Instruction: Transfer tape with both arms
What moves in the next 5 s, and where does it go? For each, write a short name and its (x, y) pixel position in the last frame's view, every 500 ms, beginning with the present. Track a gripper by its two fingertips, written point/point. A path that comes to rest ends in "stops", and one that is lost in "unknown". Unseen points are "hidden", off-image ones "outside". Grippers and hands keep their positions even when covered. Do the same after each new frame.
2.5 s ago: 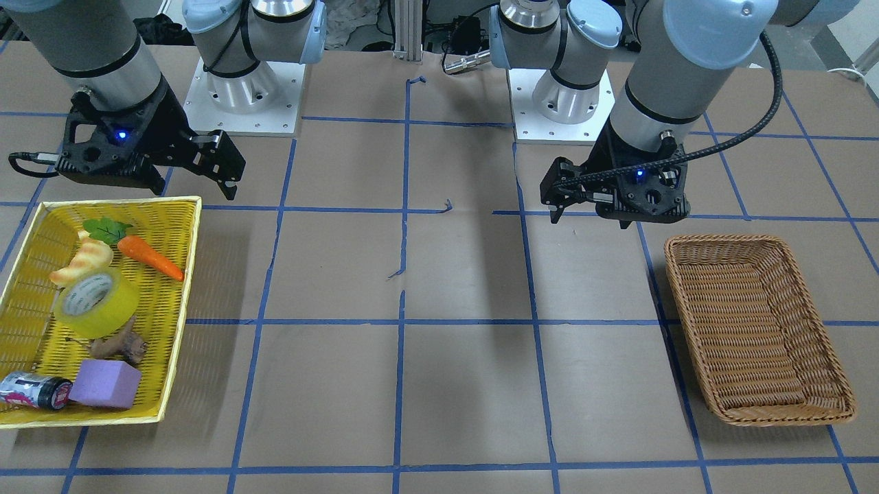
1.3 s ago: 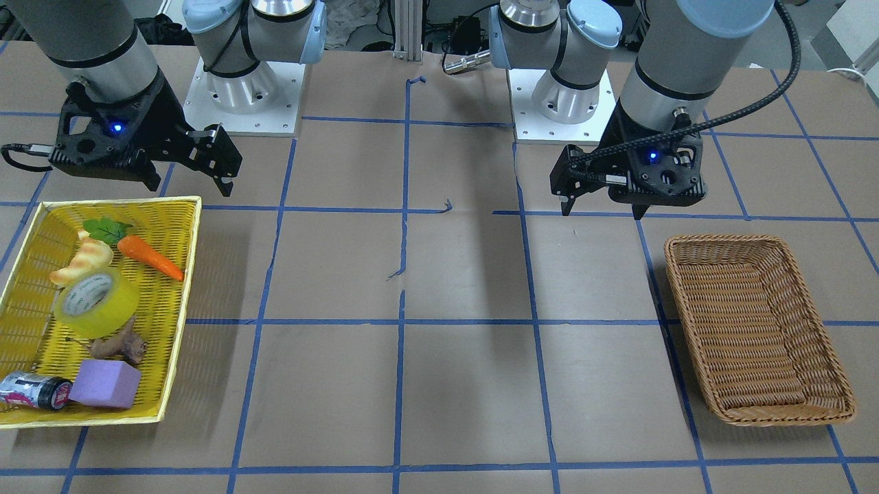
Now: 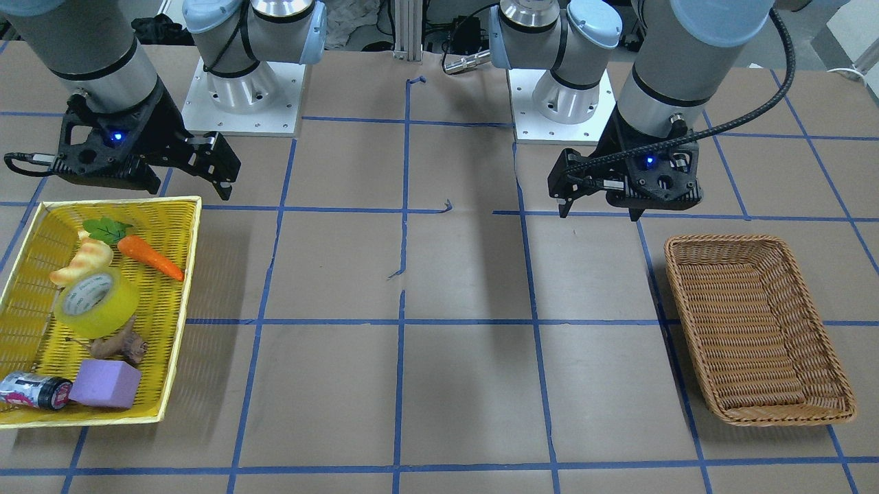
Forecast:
yellow tape roll: (96, 303) (96, 303) (96, 303) (96, 303) (96, 303) (92, 301) (86, 299) (81, 297) (185, 284) (318, 270) (400, 261)
robot's right gripper: (223, 196)/(158, 190) (141, 240)/(76, 228) (119, 298)/(61, 285) (124, 305)/(72, 292) (133, 309)/(86, 295) (128, 314)/(96, 304) (104, 316)/(93, 312) (105, 297)/(93, 294) (202, 286)/(189, 282) (354, 266)/(342, 262) (434, 259)/(423, 255)

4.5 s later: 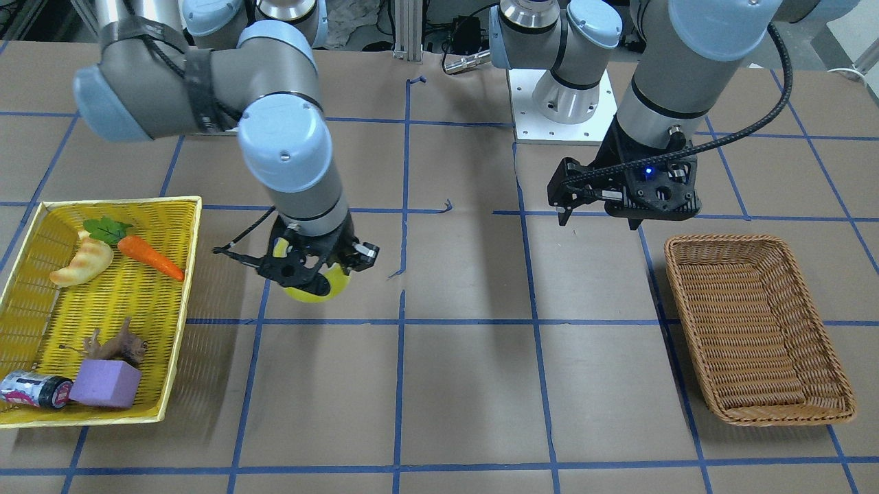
yellow tape roll: (310, 270) (392, 262) (431, 261) (444, 262) (446, 262) (446, 262) (446, 262) (446, 262) (446, 262) (450, 263) (487, 268)
robot's left gripper: (627, 224)/(563, 221) (627, 226)/(563, 223) (626, 227)/(563, 224) (627, 228)/(563, 224) (619, 227)/(556, 223) (568, 215)/(510, 207) (506, 225)/(454, 219) (497, 246)/(450, 242) (507, 260)/(462, 258) (495, 266)/(458, 264) (485, 267)/(475, 266)
robot's right gripper: (343, 269)/(331, 265) (429, 258)/(418, 254) (460, 264)/(450, 260) (480, 263)/(452, 250) (414, 286)/(367, 267) (252, 278)/(195, 261) (200, 231)/(139, 214) (216, 214)/(152, 201) stops

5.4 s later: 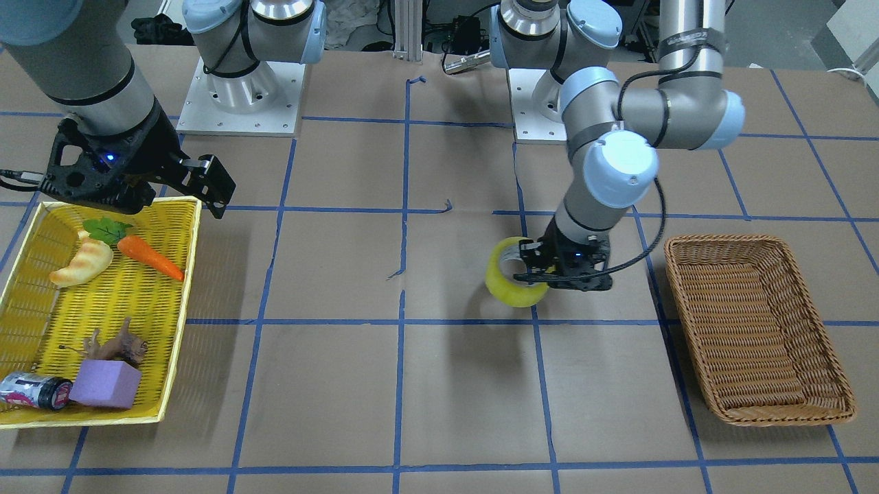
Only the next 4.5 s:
yellow tape roll: (518, 273) (639, 254) (724, 252) (736, 284) (747, 313) stops
robot's left gripper: (549, 273)/(538, 272) (688, 260)/(676, 258) (766, 259)/(754, 256) (783, 298)/(771, 295) (786, 317)/(761, 313) (774, 318)/(736, 312) (669, 291)/(629, 290) (593, 238)/(542, 238) (601, 179)/(538, 177) (606, 167)/(542, 165)
robot's right gripper: (220, 213)/(155, 201) (221, 213)/(156, 201) (221, 213)/(156, 201) (221, 213)/(156, 201) (221, 212)/(156, 200) (221, 213)/(157, 201) (221, 212)/(157, 201) (221, 206)/(155, 195) (228, 197)/(162, 188) (231, 196)/(166, 187)

